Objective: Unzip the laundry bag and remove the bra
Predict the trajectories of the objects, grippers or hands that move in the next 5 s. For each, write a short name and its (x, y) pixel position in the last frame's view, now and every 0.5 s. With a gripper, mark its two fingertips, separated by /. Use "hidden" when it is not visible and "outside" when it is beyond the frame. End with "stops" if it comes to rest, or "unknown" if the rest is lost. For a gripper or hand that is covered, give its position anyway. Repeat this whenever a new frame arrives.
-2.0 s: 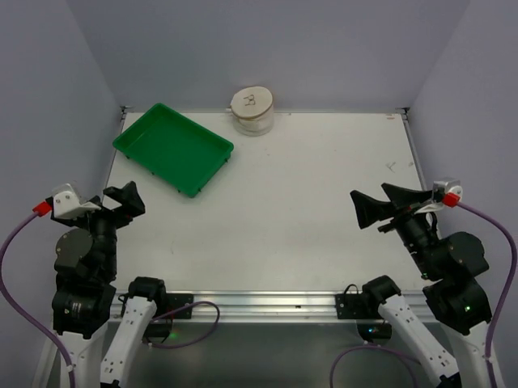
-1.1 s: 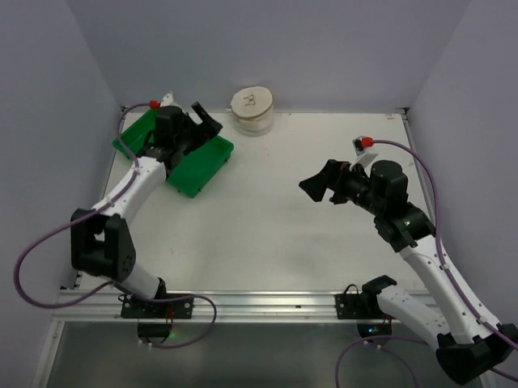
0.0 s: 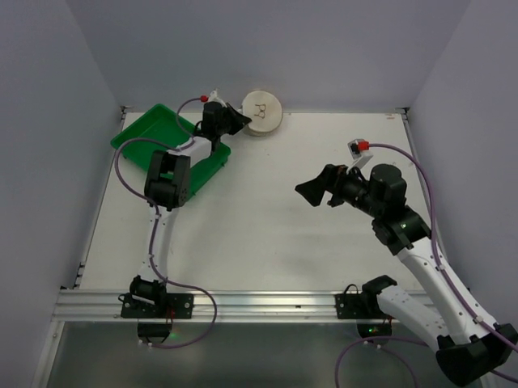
white mesh laundry bag: (261, 112) (282, 186) (259, 220) (258, 222) (260, 217) (253, 206) (252, 207) (254, 210) (261, 219) (254, 213) (253, 213)
robot's left gripper: (251, 119)/(251, 119) (269, 177)/(269, 177) (239, 228)/(243, 227) (216, 188)/(240, 184) (229, 220)/(250, 219) (243, 233)/(261, 231) (212, 193)/(236, 190) (237, 195)/(242, 196) (248, 213)/(248, 213) (241, 205)/(241, 205) (241, 204)/(241, 204)
robot's right gripper: (298, 186)/(317, 183) (311, 191)/(333, 188) (291, 219)/(309, 219) (275, 232)/(291, 235) (273, 219)/(282, 222) (260, 181)/(272, 181) (283, 190)/(304, 187) (282, 220)/(300, 214) (257, 237)/(271, 229) (243, 243)/(252, 237) (247, 235)/(256, 231)

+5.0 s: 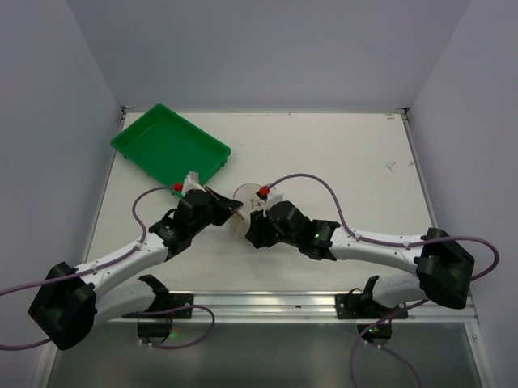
white mesh laundry bag: (253, 213) (253, 212) (253, 211) (253, 211) (253, 210) (254, 209) (263, 203) (264, 201) (262, 199) (265, 196) (266, 201)
robot's left gripper: (241, 204)/(241, 204) (241, 204)/(241, 204) (241, 204)/(241, 204) (241, 204)/(241, 204) (241, 203)/(241, 203) (239, 202)/(239, 202) (246, 187)/(246, 187) (222, 188)/(240, 177) (246, 203)/(246, 203) (246, 187)/(246, 187) (236, 173)/(257, 166)
robot's right gripper: (247, 235)/(256, 231) (244, 230)/(250, 227) (246, 228)/(251, 226) (243, 227)/(253, 225) (247, 227)/(252, 226) (258, 224)/(259, 224) (278, 224)/(278, 224) (251, 215)/(251, 215) (250, 219)/(250, 219) (287, 215)/(288, 215) (246, 222)/(246, 222)

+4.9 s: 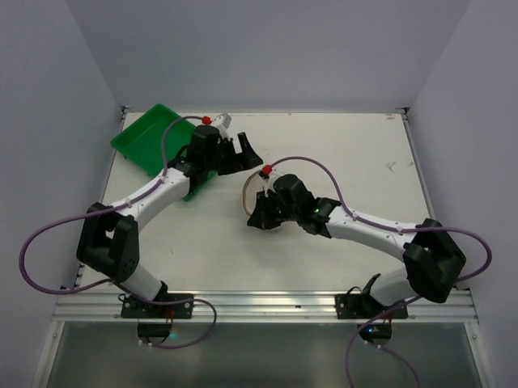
white mesh laundry bag: (266, 200) (265, 202) (263, 197) (262, 201) (260, 208) (259, 209) (254, 209) (250, 211) stops
robot's left gripper: (241, 167)/(261, 162) (236, 209)/(251, 203) (241, 197)/(241, 197) (245, 166)/(256, 165) (214, 190)/(234, 182) (241, 204)/(241, 204) (236, 212)/(236, 212) (209, 215)/(229, 209) (213, 194)/(227, 192) (222, 196)/(224, 196) (232, 193)/(232, 193)
robot's right gripper: (249, 222)/(249, 222) (244, 220)/(245, 220) (279, 222)/(279, 222) (255, 223)/(255, 223) (236, 217)/(236, 217) (242, 223)/(242, 223) (284, 217)/(284, 217) (273, 214)/(292, 208) (269, 208)/(290, 202) (274, 213)/(296, 208) (279, 211)/(301, 205)

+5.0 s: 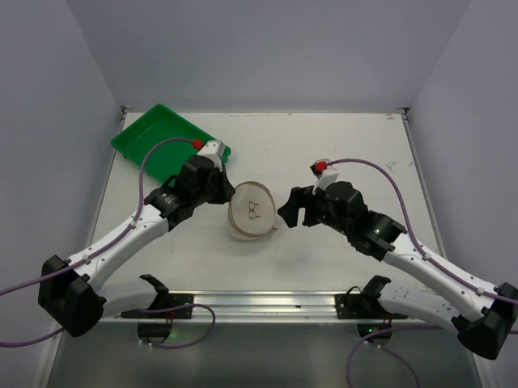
white mesh laundry bag: (251, 211) (272, 213) (275, 221) (275, 221) (276, 221) (279, 220) (283, 220) (285, 220) (288, 219) stops
yellow bra: hidden (247, 214) (247, 214) (247, 214) (248, 213) (252, 213) (256, 214) (261, 214) (260, 190) (193, 114) (169, 132)
robot's left gripper: (234, 191)/(234, 191) (308, 200)/(313, 202) (267, 180)/(295, 186) (239, 205)/(266, 210) (232, 208)/(258, 211) (244, 197)/(270, 200) (247, 209)/(270, 213) (264, 216)/(264, 216) (264, 190)/(264, 190) (187, 109)/(187, 109) (153, 124)/(154, 123)
robot's right gripper: (280, 210)/(302, 204) (318, 198)/(342, 196) (304, 203)/(329, 202) (270, 215)/(289, 220) (271, 222)/(272, 223) (280, 213)/(280, 213) (284, 216)/(284, 216) (286, 215)/(286, 215) (291, 215)/(291, 215) (295, 218)/(295, 218) (294, 219)/(294, 219)

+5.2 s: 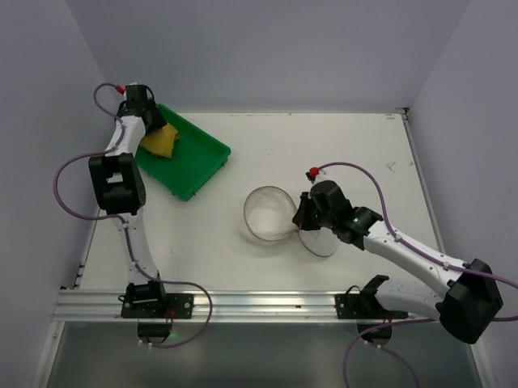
white mesh laundry bag: (290, 221) (290, 221) (290, 222) (293, 226) (295, 228) (292, 231) (289, 236) (288, 238) (290, 238) stops
white bra: (267, 220) (267, 220) (268, 221) (272, 222) (274, 221) (273, 219) (270, 220) (268, 222) (272, 223) (259, 185) (220, 143)
robot's left gripper: (146, 132)/(161, 125) (210, 142)/(233, 139) (273, 207)/(286, 211) (261, 216)/(283, 219) (272, 218)/(272, 218) (283, 209)/(283, 209) (274, 210)/(274, 210) (273, 211)/(273, 211) (271, 226)/(271, 226) (275, 179)/(275, 179) (200, 113)/(200, 113)
robot's right gripper: (294, 219)/(294, 219) (293, 218)/(293, 218) (293, 217)/(293, 217) (296, 221)/(296, 221) (297, 222)/(297, 222) (298, 227)/(298, 227) (293, 222)/(305, 221) (286, 224)/(294, 222) stops

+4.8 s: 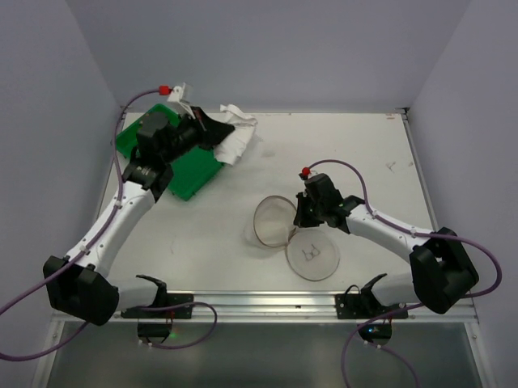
white mesh laundry bag: (292, 238) (292, 238) (292, 238) (293, 239) (293, 239) (288, 238) (283, 229) (276, 224) (275, 224) (275, 219) (274, 214)
white bra: (236, 134) (203, 153) (180, 166) stops
robot's left gripper: (233, 127)/(233, 127) (197, 139)/(197, 139) (179, 155)/(180, 154) (185, 147)/(208, 138) (256, 204)/(273, 209) (252, 227)/(253, 227) (243, 235)/(246, 234) (237, 223)/(239, 222) (235, 223)/(238, 222) (235, 223)/(237, 222) (247, 226)/(249, 226)
robot's right gripper: (295, 222)/(295, 222) (296, 223)/(296, 223) (296, 223)/(296, 223) (295, 220)/(298, 220) (301, 225)/(314, 227) (301, 242)/(313, 247) (291, 198)/(302, 202) (316, 220)/(331, 227) (314, 227)/(326, 232) (321, 230)/(321, 230) (305, 199)/(305, 199)

